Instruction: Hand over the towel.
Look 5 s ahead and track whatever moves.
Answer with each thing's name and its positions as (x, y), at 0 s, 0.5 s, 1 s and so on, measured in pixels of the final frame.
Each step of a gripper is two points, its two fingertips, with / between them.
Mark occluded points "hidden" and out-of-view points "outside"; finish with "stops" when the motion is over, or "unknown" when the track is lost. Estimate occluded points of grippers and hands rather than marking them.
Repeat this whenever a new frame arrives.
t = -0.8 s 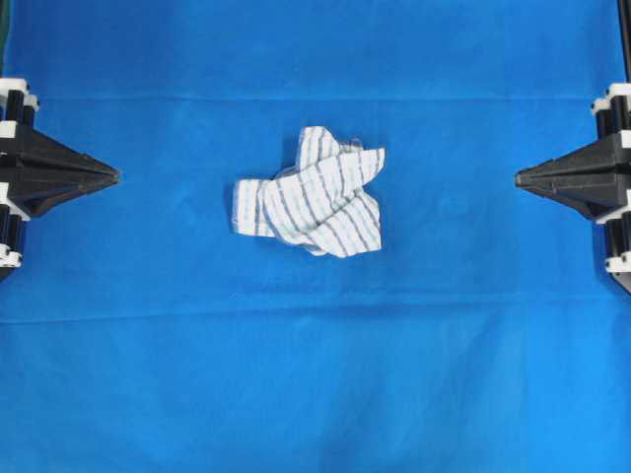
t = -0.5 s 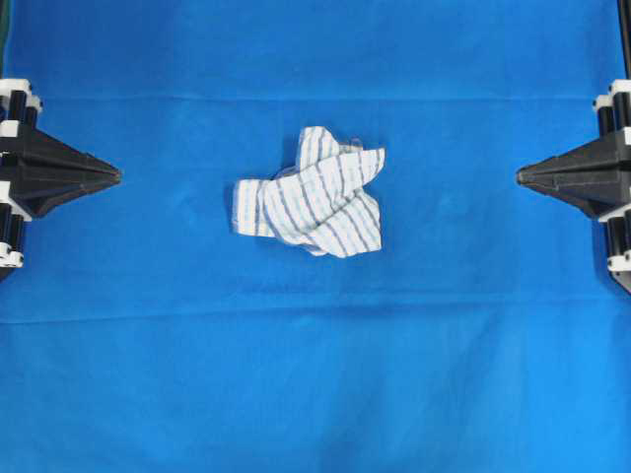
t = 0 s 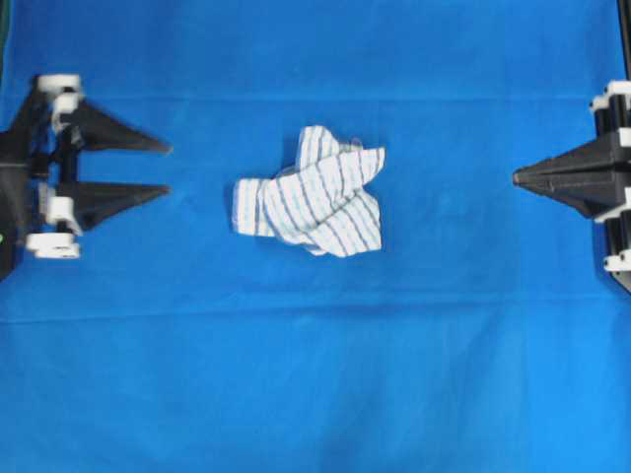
white towel with blue stripes: (315, 197) (315, 197) (315, 197) (301, 178) (293, 151) (299, 134) (297, 138) (271, 139) (269, 142) (294, 145) (318, 148)
robot's left gripper: (162, 140)/(160, 190) (242, 137)/(251, 206) (280, 165)/(292, 222) (288, 187)/(290, 196) (275, 118)/(276, 127) (267, 103)/(268, 113) (267, 103)/(268, 113) (273, 108)/(274, 118) (274, 111)/(274, 120) (273, 103)/(275, 126) (204, 66)/(207, 163)
robot's right gripper: (510, 205)/(507, 181) (498, 210)/(496, 187) (482, 216)/(480, 194) (480, 217)/(478, 195) (480, 216)/(478, 194) (475, 209)/(473, 186) (389, 217)/(389, 129) (251, 223)/(254, 135) (234, 201)/(236, 161) (236, 201)/(237, 168) (283, 207)/(283, 172)

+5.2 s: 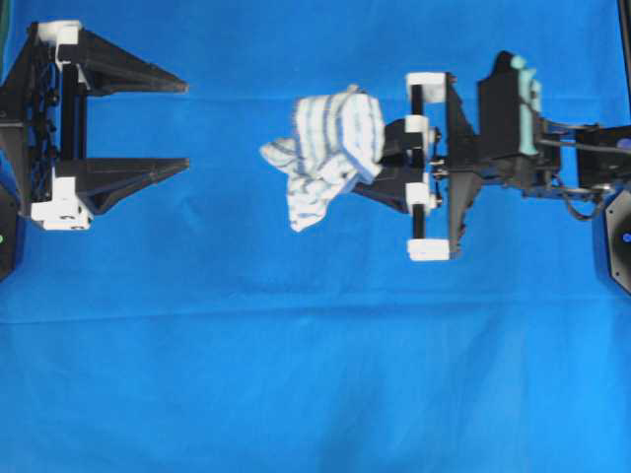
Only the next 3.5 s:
white towel with blue stripes: (328, 150) (326, 187) (325, 208) (322, 207) (317, 205) stops
robot's left gripper: (172, 66)/(173, 166) (175, 71)/(176, 169) (176, 71)/(177, 170) (176, 71)/(177, 170) (177, 72)/(178, 170) (178, 74)/(179, 172) (168, 81)/(167, 179) (71, 105)/(67, 201)
robot's right gripper: (311, 205)/(311, 170) (318, 228)/(318, 198) (314, 258)/(316, 234) (314, 256)/(317, 228) (310, 255)/(317, 188) (374, 223)/(376, 139) (404, 217)/(405, 129) (541, 215)/(537, 127)

